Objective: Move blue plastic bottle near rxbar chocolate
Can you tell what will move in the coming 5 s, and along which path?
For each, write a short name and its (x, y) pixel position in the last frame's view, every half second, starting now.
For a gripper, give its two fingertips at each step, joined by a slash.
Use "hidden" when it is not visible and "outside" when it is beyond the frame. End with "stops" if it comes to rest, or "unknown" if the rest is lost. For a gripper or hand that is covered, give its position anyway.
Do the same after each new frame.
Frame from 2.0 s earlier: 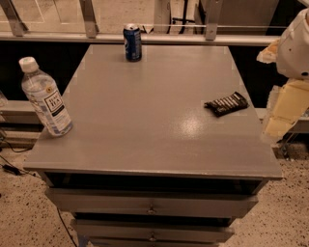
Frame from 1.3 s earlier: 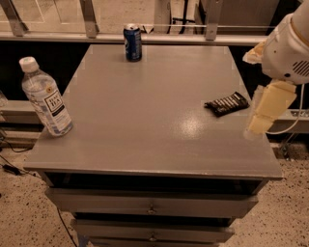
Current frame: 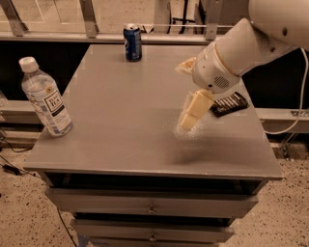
clear plastic bottle with white cap: (47, 98) (47, 98) (47, 98) (47, 98) (47, 98) (47, 98) (47, 98) (45, 96) (54, 94) (76, 86) (115, 66)
robot gripper: (180, 132)/(176, 69) (153, 124)/(154, 65) (127, 116)/(131, 60) (103, 110)/(108, 57) (82, 109)/(87, 60) (61, 110)/(67, 63) (39, 114)/(47, 64) (32, 110)/(45, 74) (40, 106)/(55, 78) (63, 97)/(78, 72) (104, 76)/(118, 52)

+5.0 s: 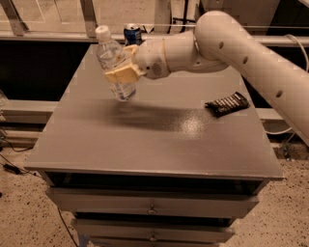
clear plastic bottle with white cap: (115, 66) (118, 61) (142, 49) (171, 42) (193, 48) (216, 53) (226, 61) (226, 63) (225, 66) stops
robot gripper: (104, 76)/(118, 52) (107, 72)/(121, 48) (131, 61)/(145, 36) (160, 52)/(175, 29) (182, 56)/(197, 36) (203, 60)/(219, 42) (213, 67)/(230, 51) (213, 69)/(229, 53) (212, 70)/(229, 55) (212, 71)/(229, 56) (209, 78)/(229, 57)

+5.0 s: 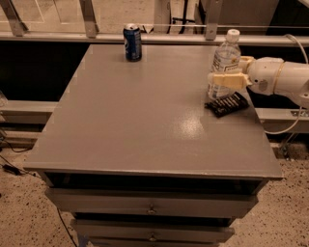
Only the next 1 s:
robot gripper: (209, 78)/(229, 57) (214, 91)/(237, 52) (228, 96)/(253, 49)

